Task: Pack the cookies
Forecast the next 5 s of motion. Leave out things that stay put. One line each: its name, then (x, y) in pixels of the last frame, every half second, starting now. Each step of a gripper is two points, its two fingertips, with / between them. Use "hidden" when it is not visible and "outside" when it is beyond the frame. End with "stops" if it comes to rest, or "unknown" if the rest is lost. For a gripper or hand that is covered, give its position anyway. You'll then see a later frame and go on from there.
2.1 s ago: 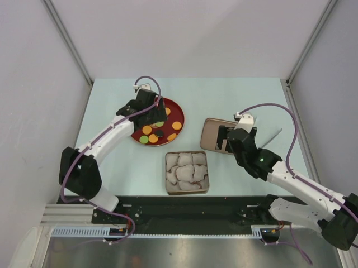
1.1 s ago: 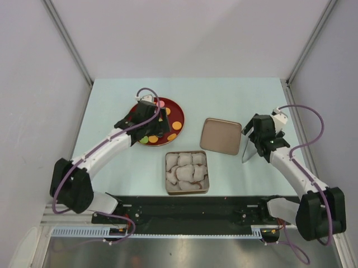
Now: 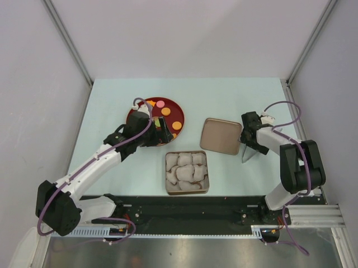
metal tongs: (257, 140) (253, 138) (250, 139) (248, 131) (234, 122) (210, 124) (184, 127) (185, 138) (189, 146) (185, 148) (183, 146)
robot's left gripper: (155, 140)/(172, 137) (155, 140)/(172, 137) (156, 141)/(173, 138) (156, 141)/(173, 138) (156, 141)/(173, 139) (145, 140)/(163, 136) (133, 142)/(151, 136) (133, 145)/(151, 139) stops
robot's right gripper: (247, 142)/(263, 151) (244, 137)/(258, 145) (248, 141)/(254, 144) (245, 130)/(252, 133) (235, 123)/(239, 124) (193, 121)/(197, 120) (181, 131)/(187, 128) (183, 145)/(192, 140) (188, 150)/(196, 145) (183, 152)/(192, 146) (182, 149)/(189, 145)

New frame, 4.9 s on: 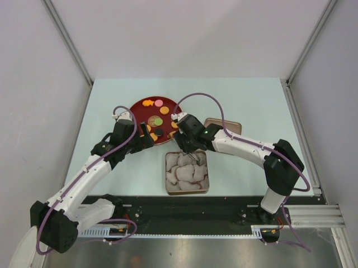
metal tongs: (183, 147) (182, 145) (182, 143) (182, 141) (183, 140) (196, 137) (207, 157) (207, 173) (205, 176) (205, 174) (204, 172)
round orange cookie: (171, 135) (169, 132) (168, 130) (168, 128) (168, 127) (178, 121) (187, 139) (186, 156) (185, 162) stops
robot's right gripper: (182, 151)/(191, 146) (180, 147)/(186, 144) (178, 145)/(185, 140) (180, 143)/(185, 140) (180, 141)/(184, 139) (192, 131)/(196, 130) (205, 158)/(208, 157) (204, 177)/(208, 175) (202, 179)/(206, 177) (201, 174)/(204, 173) (199, 174)/(207, 171)

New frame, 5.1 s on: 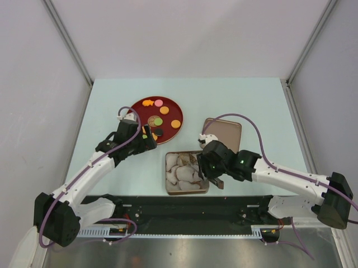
metal tongs: (204, 172) (197, 153) (191, 133) (187, 126) (184, 129) (181, 130) (182, 129) (186, 126) (207, 151) (211, 166) (209, 168)
round orange cookie: (176, 124) (176, 124) (176, 124) (175, 124) (175, 124) (173, 123) (174, 122) (174, 117) (192, 136) hidden hidden
robot's right gripper: (200, 175)/(207, 172) (197, 157)/(205, 154) (191, 133)/(199, 131) (180, 128)/(189, 125) (182, 130)/(191, 127) (179, 134)/(187, 130) (181, 134)/(187, 131) (183, 125)/(189, 122) (205, 153)/(212, 149) (210, 167)/(217, 163) (208, 167)/(215, 163)

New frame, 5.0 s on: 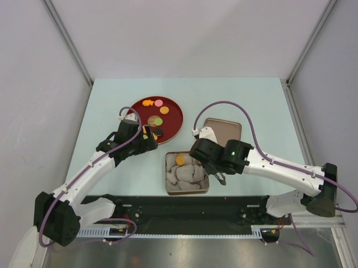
metal tongs: (209, 168) (208, 168) (207, 167) (200, 160) (171, 128) (167, 132) (171, 139) (172, 137) (177, 133) (187, 140) (197, 163)
round black cookie: (158, 132) (158, 132) (158, 132) (158, 132) (158, 132) (158, 132) (160, 132) (161, 131) (165, 127) (172, 131) (182, 152)
robot's left gripper: (139, 150)/(156, 145) (139, 150)/(157, 145) (139, 150)/(157, 145) (139, 150)/(157, 145) (136, 146)/(153, 141) (128, 148)/(147, 140) (128, 148)/(147, 140) (129, 149)/(147, 141) stops
robot's right gripper: (208, 167)/(215, 164) (206, 168)/(214, 164) (204, 167)/(214, 163) (199, 164)/(209, 159) (168, 130)/(176, 126) (163, 135)/(171, 131) (170, 142)/(178, 138) (171, 141)/(178, 138) (175, 134)/(181, 131) (189, 145)/(195, 141) (198, 169)/(204, 165)

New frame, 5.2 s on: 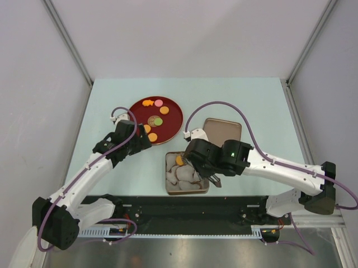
metal tongs: (201, 171) (201, 175) (200, 176) (197, 169) (179, 137) (169, 127) (165, 125) (167, 126) (168, 127) stops
round black cookie: (186, 160) (186, 165) (186, 168) (186, 172) stops
robot's right gripper: (199, 171)/(206, 167) (199, 176)/(205, 172) (197, 178)/(206, 172) (196, 176)/(206, 171) (181, 134)/(190, 131) (161, 128)/(169, 125) (164, 128)/(172, 125) (165, 130)/(174, 126) (167, 129)/(176, 125) (167, 127)/(176, 124) (169, 128)/(178, 124)

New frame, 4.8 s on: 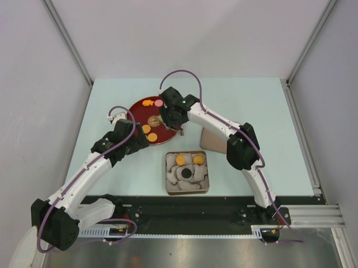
metal tongs: (170, 126) (171, 126) (172, 127) (179, 125) (177, 125) (174, 122) (172, 118) (173, 121) (176, 118) (187, 131) (204, 162)
round green cookie: (162, 118) (162, 118) (161, 119) (155, 121) stops
round orange cookie: hidden hidden (164, 111) (164, 111) (164, 111) (164, 111) (164, 111) (165, 110) (167, 107) hidden (190, 144)
robot's right gripper: (168, 128)/(177, 124) (170, 128)/(178, 125) (170, 130)/(176, 128) (175, 123)/(180, 121) (176, 129)/(183, 126) (174, 120)/(182, 117) (171, 122)/(180, 118) (170, 122)/(177, 119) (176, 122)/(182, 120) (184, 126)/(191, 123) (204, 165)/(211, 161)

